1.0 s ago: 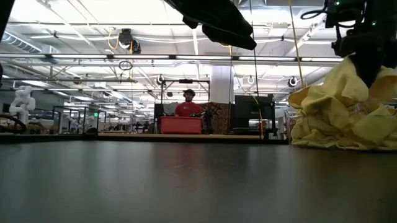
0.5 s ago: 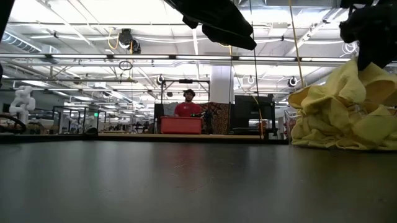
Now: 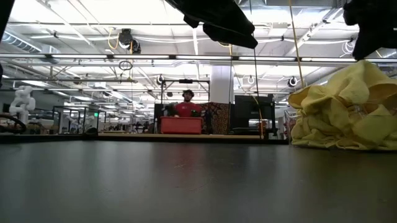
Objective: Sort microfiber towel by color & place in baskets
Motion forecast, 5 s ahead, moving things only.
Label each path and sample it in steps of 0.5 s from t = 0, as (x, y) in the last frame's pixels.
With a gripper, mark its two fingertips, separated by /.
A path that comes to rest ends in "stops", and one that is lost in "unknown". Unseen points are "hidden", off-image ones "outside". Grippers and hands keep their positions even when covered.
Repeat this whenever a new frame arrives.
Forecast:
yellow microfiber towel: (349, 89) (347, 100) (345, 108) (345, 110) (346, 106) stops
robot's left gripper: (258, 30)/(254, 12) (257, 32)/(254, 17) (254, 37)/(251, 22) (239, 52)/(232, 43) (219, 25)/(214, 18) outside outside outside (120, 13)/outside (112, 38)/(107, 24) (108, 51)/(105, 39)
robot's right gripper: (352, 57)/(355, 61) (338, 96)/(338, 96) (338, 126)/(339, 126) (335, 113)/(335, 113) (318, 57)/(318, 57) outside outside outside outside/(318, 4) (330, 16)/(316, 25) (327, 26)/(317, 32)

